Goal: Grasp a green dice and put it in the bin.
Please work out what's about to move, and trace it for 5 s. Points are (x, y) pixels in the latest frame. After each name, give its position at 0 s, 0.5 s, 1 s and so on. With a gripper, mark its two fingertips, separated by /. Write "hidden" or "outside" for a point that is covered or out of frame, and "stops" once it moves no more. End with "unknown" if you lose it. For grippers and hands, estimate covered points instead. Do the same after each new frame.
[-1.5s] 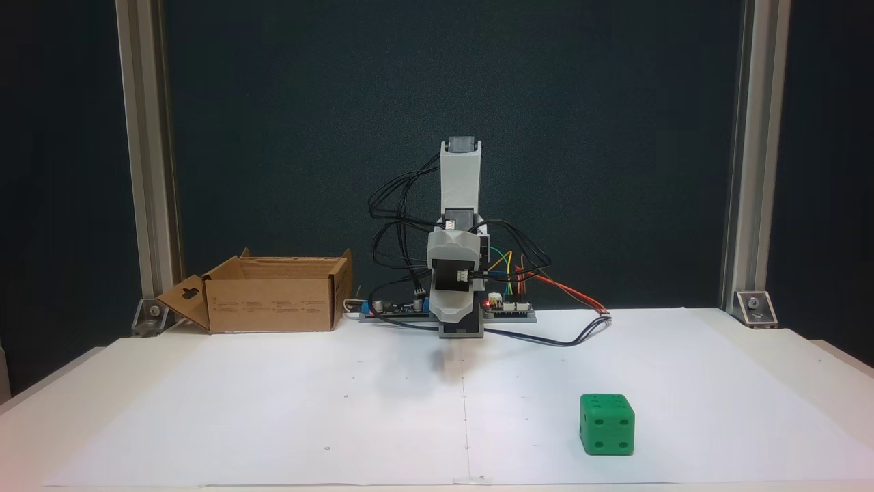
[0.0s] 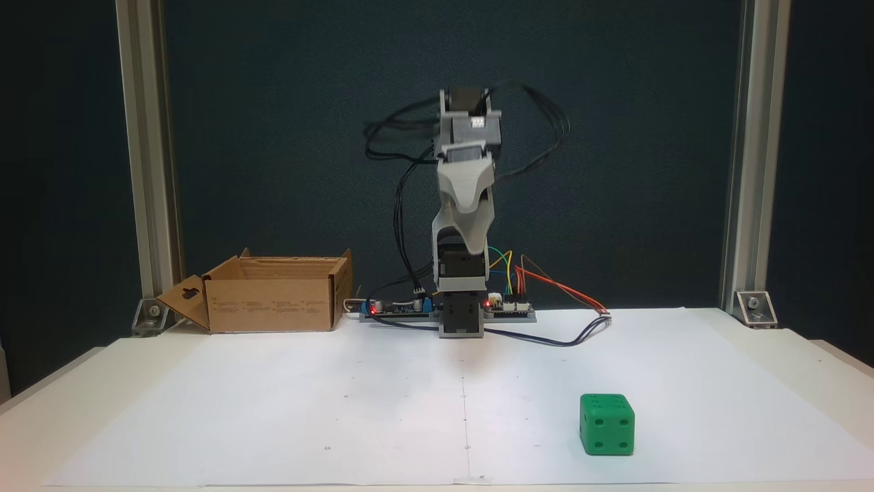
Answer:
gripper: (474, 219)/(481, 247) (499, 232)/(499, 237) (599, 244)/(585, 249) (614, 300)/(603, 293) (608, 326)/(603, 315) (621, 355)/(613, 339) (638, 369)/(628, 353) (634, 383)/(625, 364) (625, 396)/(618, 374) (619, 418)/(615, 391) (615, 444)/(612, 413)

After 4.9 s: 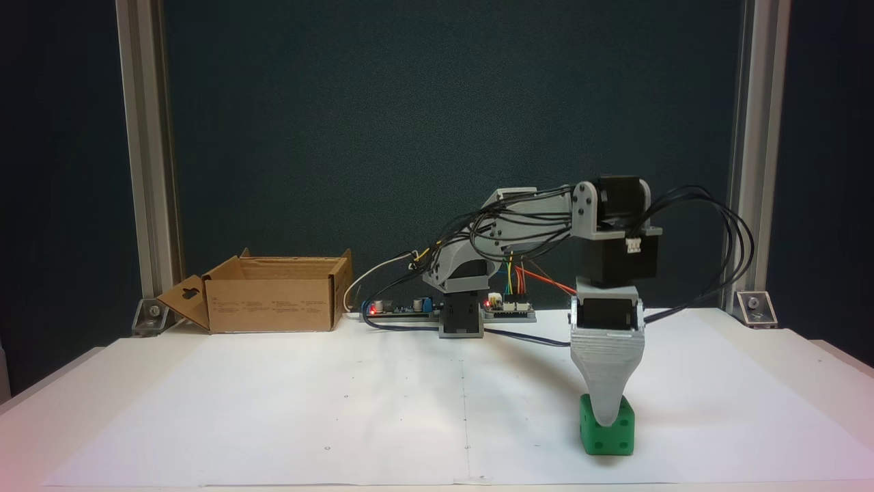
green dice: (606, 425) (606, 425) (606, 425) (606, 425) (606, 425) (605, 423) (609, 361) (529, 304) (427, 253) (325, 201) (276, 167)
gripper: (616, 438)/(612, 408) (614, 460)/(611, 425) (616, 463)/(612, 431) (618, 468)/(614, 441) (616, 471)/(613, 444) (614, 466)/(613, 447) (610, 440)/(608, 422) (626, 278)/(623, 279) (531, 282)/(540, 280) (290, 218)/(317, 224) (248, 175)/(271, 185)

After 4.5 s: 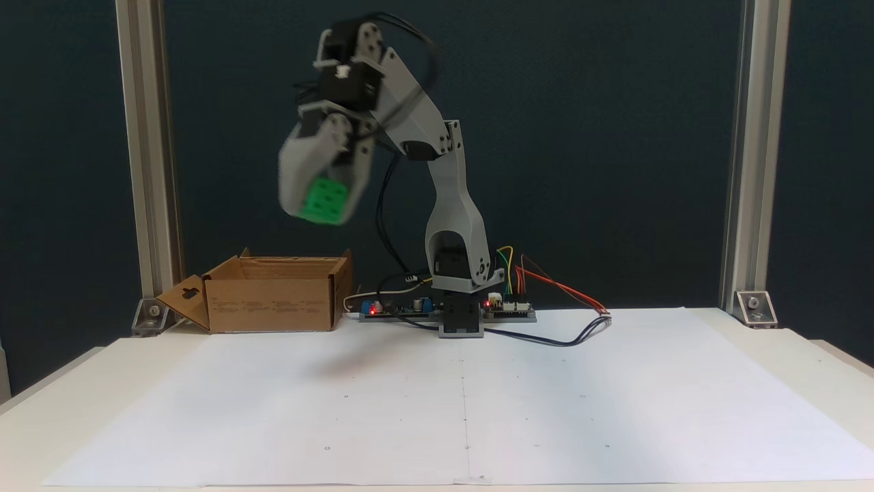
green dice: (325, 201) (276, 167) (292, 209) (279, 236) (280, 241) hidden hidden hidden hidden hidden hidden
gripper: (290, 218)/(317, 224) (248, 175)/(271, 185) (275, 222)/(297, 224) (262, 248)/(281, 251) (260, 255)/(289, 257) (228, 218)/(270, 229) (272, 97)/(313, 140) (495, 104)/(495, 156) (480, 132)/(484, 193) (477, 236)/(482, 288) (477, 202)/(481, 264)

